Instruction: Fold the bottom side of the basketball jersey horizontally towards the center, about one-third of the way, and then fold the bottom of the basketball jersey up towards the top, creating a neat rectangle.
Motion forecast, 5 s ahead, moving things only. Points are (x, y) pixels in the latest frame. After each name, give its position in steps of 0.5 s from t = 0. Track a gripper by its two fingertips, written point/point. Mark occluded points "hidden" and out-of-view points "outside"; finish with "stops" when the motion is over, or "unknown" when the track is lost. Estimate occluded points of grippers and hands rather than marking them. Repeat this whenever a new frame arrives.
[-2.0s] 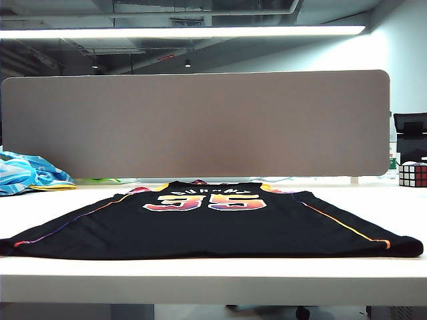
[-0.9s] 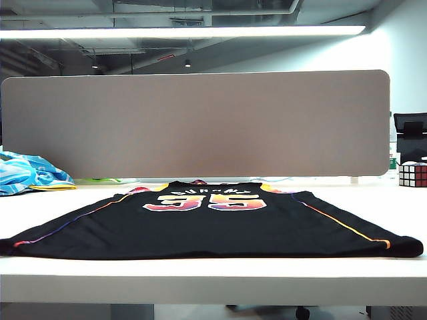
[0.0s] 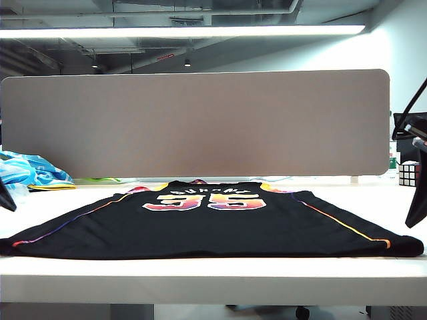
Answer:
black basketball jersey: (211, 225) (211, 225) (211, 225) (211, 225) (209, 225) (209, 225) (209, 225) (209, 225) (209, 227) (204, 239) (202, 202)
robot's left gripper: outside/(9, 208) outside/(19, 222) outside/(23, 233) outside/(16, 238) outside/(9, 239) outside/(9, 239) outside/(5, 243) outside/(2, 250) outside outside outside
robot's right gripper: (411, 224)/outside (393, 224)/(426, 247) (392, 225)/(426, 249) (389, 223)/(423, 249) (364, 218)/(396, 244) (370, 223)/(399, 245) (371, 224)/(400, 246) (388, 235)/(389, 237) (409, 192)/(411, 194) outside (397, 78)/(400, 80)

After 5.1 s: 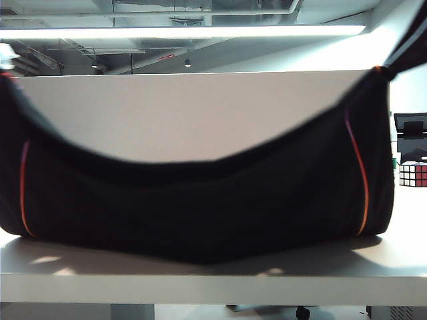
black basketball jersey: (202, 197) (199, 194) (201, 202) (206, 207) (206, 207) (206, 207) (210, 207) (211, 207) (210, 208) (194, 190) (185, 167)
robot's left gripper: outside (75, 109)/(78, 107) (88, 143)/(91, 142) (75, 148)/(92, 142) (23, 199)/(54, 186) (27, 210)/(58, 196) (50, 228)/(79, 214) (56, 228)/(85, 214) (73, 225)/(77, 223) (9, 157)/(13, 155) outside/(2, 81)
robot's right gripper: (386, 72)/(388, 74) (323, 100)/(325, 100) (328, 137)/(330, 137) (317, 122)/(349, 129) (338, 161)/(377, 171) (340, 197)/(382, 216) (330, 194)/(371, 214) (317, 201)/(356, 224) (333, 209)/(335, 210) (340, 157)/(343, 158) (349, 90)/(352, 91)

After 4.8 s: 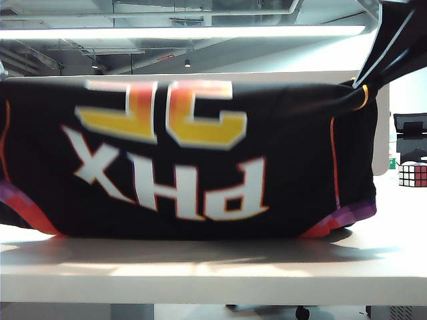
black basketball jersey: (187, 160) (183, 178) (178, 193) (171, 205) (168, 209) stops
robot's left gripper: outside (35, 109)/(39, 108) (50, 130)/(60, 129) (13, 108)/(28, 108) outside/(3, 24) outside outside outside outside outside outside
robot's right gripper: (359, 90)/(362, 92) (323, 102)/(325, 104) (289, 124)/(310, 136) (313, 99)/(329, 109) (358, 10)/(359, 11) (414, 34)/(415, 34) outside outside outside outside outside

